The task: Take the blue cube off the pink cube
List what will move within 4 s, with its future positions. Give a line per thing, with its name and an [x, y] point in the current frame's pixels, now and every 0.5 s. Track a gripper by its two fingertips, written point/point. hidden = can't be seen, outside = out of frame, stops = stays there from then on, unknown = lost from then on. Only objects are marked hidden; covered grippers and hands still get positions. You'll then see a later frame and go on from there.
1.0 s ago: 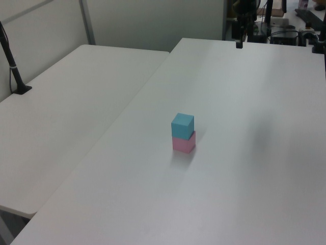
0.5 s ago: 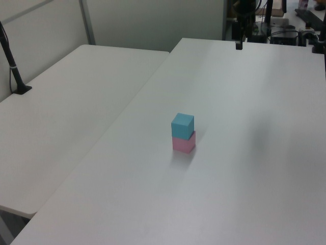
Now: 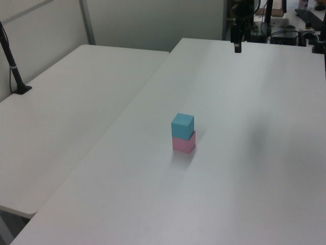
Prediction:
blue cube: [183, 126] [183, 126] [183, 126] [183, 126] [185, 119] [189, 99] [203, 88] [213, 91] [213, 96]
gripper: [248, 41]/[239, 52] [239, 59]/[232, 70] [206, 89]/[198, 101] [190, 107]/[181, 120] [187, 117]/[180, 129] [185, 105]/[180, 114] [210, 77]/[208, 85] [215, 87]/[214, 95] [215, 80]/[211, 92]

